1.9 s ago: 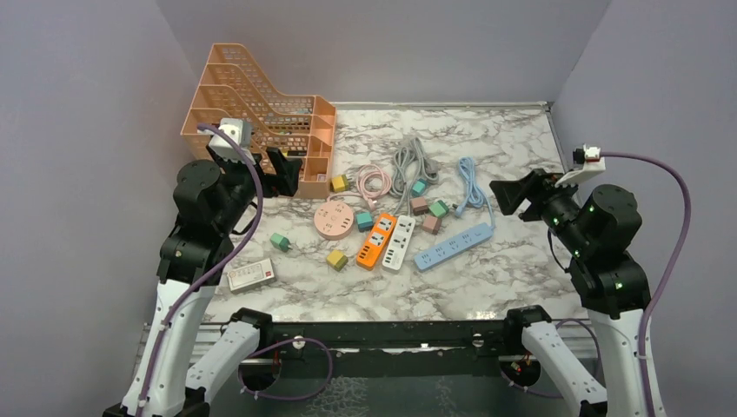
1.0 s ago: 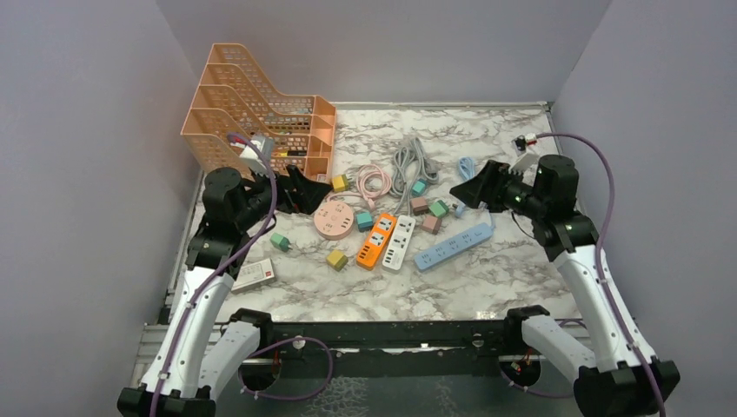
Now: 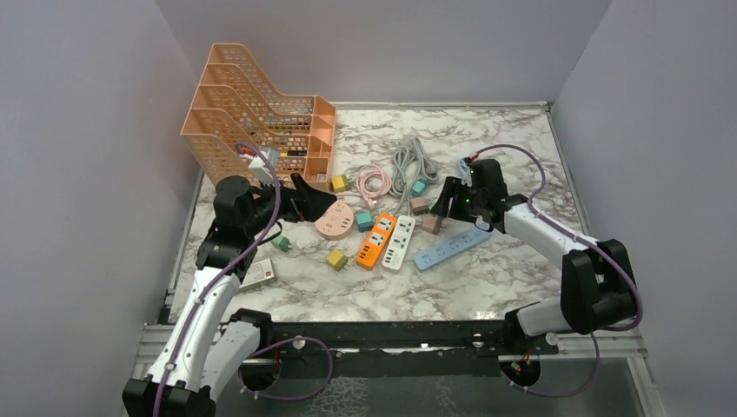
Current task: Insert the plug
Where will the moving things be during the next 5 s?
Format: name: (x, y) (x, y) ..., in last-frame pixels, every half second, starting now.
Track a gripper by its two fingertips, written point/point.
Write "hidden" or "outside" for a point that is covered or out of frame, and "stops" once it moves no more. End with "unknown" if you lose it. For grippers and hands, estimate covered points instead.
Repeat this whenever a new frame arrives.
pink plug adapter: (431, 223) (431, 223) (433, 228) (435, 230) (432, 225) hidden hidden hidden hidden (332, 231) hidden
robot's left gripper: (312, 194)/(336, 196) (313, 198)/(336, 200) (312, 207)/(336, 209) (313, 214)/(336, 214) (318, 219)/(339, 217) (330, 218)/(349, 212) (347, 225)/(362, 216) (354, 230)/(363, 224) (355, 235)/(360, 232) (326, 228)/(332, 225) (315, 216)/(322, 211)
robot's right gripper: (433, 210)/(448, 214) (423, 215)/(442, 218) (424, 222)/(441, 225) (423, 225)/(441, 226) (428, 229)/(439, 228) (394, 205)/(402, 199) (361, 233)/(364, 224) (352, 240)/(355, 230) (350, 242)/(352, 233) (362, 231)/(376, 219) (379, 228)/(397, 226)

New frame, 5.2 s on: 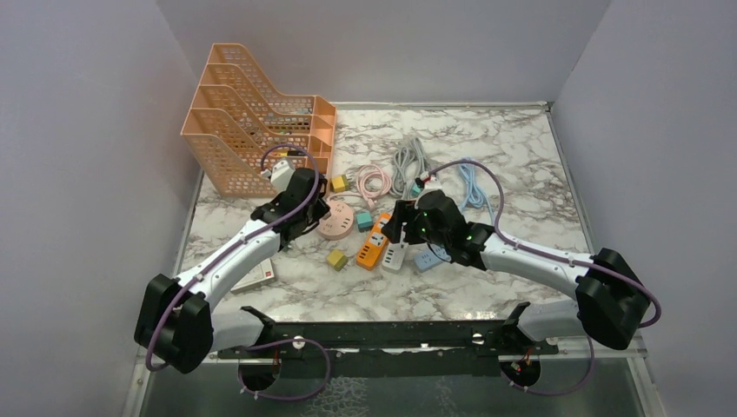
robot's left gripper: (317, 210)/(324, 205) (329, 207)/(335, 201) stops

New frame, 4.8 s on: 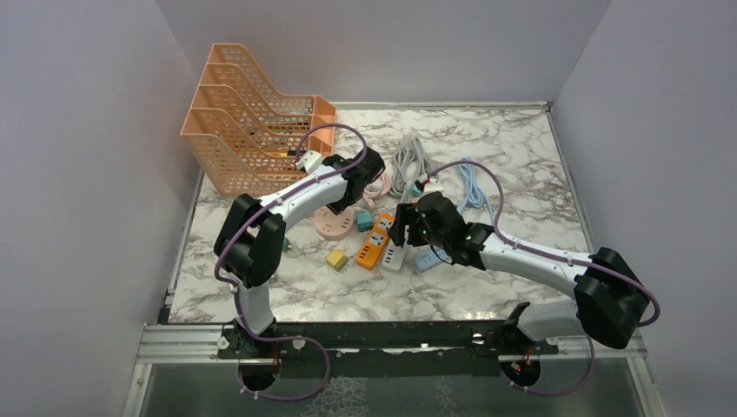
robot's left gripper: (332, 206)/(337, 200) (332, 205)/(337, 199) (332, 206)/(336, 200) (333, 207)/(337, 200) (334, 207)/(338, 200) (340, 208)/(344, 201) (343, 213)/(360, 190) (313, 186)/(341, 165) (263, 198)/(291, 180) (264, 224)/(291, 206) (258, 241)/(285, 221)
robot's right gripper: (389, 232)/(408, 229) (389, 232)/(408, 229) (391, 231)/(410, 228) (391, 230)/(410, 228) (391, 230)/(411, 227) (391, 228)/(411, 226) (391, 224)/(411, 222) (379, 226)/(397, 217) (335, 209)/(348, 197) (336, 207)/(341, 201) (335, 206)/(340, 200)

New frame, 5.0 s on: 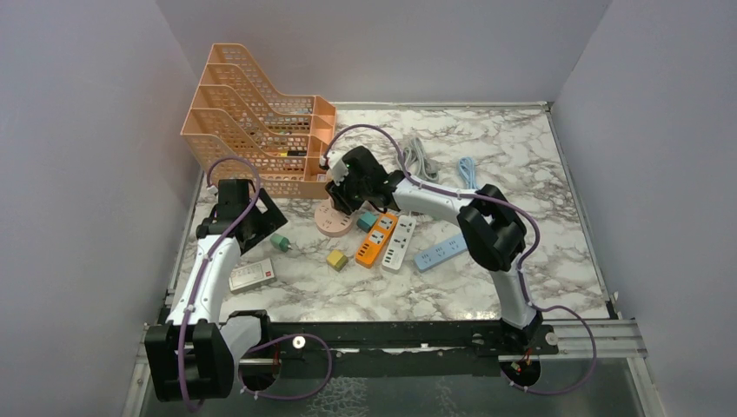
green plug adapter: (280, 242) (282, 243) (282, 243) (282, 243) (282, 243) (301, 215) (322, 199) (343, 204) (343, 213) stops
robot's left gripper: (257, 241)/(284, 222) (260, 252)/(286, 230) (263, 257)/(288, 235) (266, 253)/(288, 233) (276, 248)/(290, 236) (285, 230)/(292, 226) (328, 198)/(334, 198) (345, 208)/(347, 214) (345, 219)/(346, 226) stops
robot's right gripper: (335, 207)/(340, 200) (336, 205)/(339, 200) (340, 207)/(344, 202) (339, 202)/(342, 197) (348, 218)/(356, 206) (349, 211)/(364, 197) (350, 209)/(361, 198) (348, 222)/(351, 212) (349, 224)/(347, 210) (347, 224)/(344, 214) (343, 221)/(343, 218)

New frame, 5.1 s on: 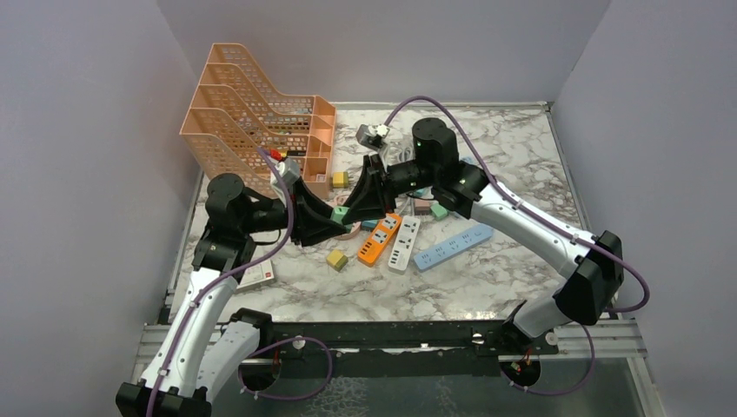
robot's left gripper: (345, 219)/(347, 228) (308, 192)/(331, 206) (278, 192)/(307, 193) (272, 191)/(302, 191) (272, 191)/(302, 191) (273, 192)/(303, 191) (273, 192)/(303, 192) (274, 193)/(304, 192) (271, 194)/(301, 192) (268, 195)/(298, 192) (264, 193)/(295, 188)
robot's right gripper: (343, 220)/(342, 216) (350, 205)/(352, 200) (342, 220)/(346, 216) (331, 217)/(334, 212) (332, 219)/(335, 214) (333, 219)/(336, 214) (335, 222)/(338, 217) (337, 222)/(340, 217) (329, 222)/(333, 218) (324, 223)/(328, 219) (317, 224)/(330, 215)

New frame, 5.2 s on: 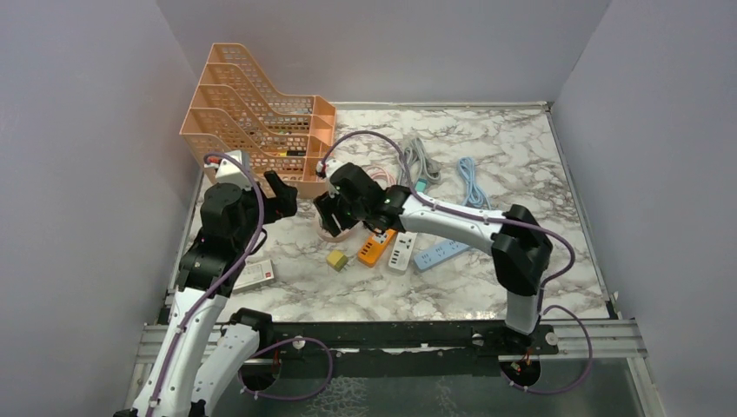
yellow plug adapter: (336, 259) (336, 259) hidden hidden hidden (344, 241) (356, 235) (364, 233) (362, 227) (358, 221) (357, 217)
robot's left gripper: (264, 194)/(295, 188) (271, 206)/(299, 196) (270, 210)/(298, 199) (268, 211)/(296, 199) (268, 211)/(296, 200) (290, 219)/(316, 211) (331, 221)/(349, 216) (353, 234)/(366, 230) (360, 241)/(363, 240) (354, 230)/(358, 229) (365, 225)/(371, 226)
robot's right gripper: (323, 225)/(339, 213) (351, 268)/(365, 254) (336, 277)/(349, 263) (331, 270)/(343, 257) (331, 262)/(339, 253) (340, 251)/(349, 241) (359, 249)/(367, 238) (358, 242)/(367, 231) (352, 245)/(360, 234) (355, 251)/(374, 235) (397, 218)/(413, 218)

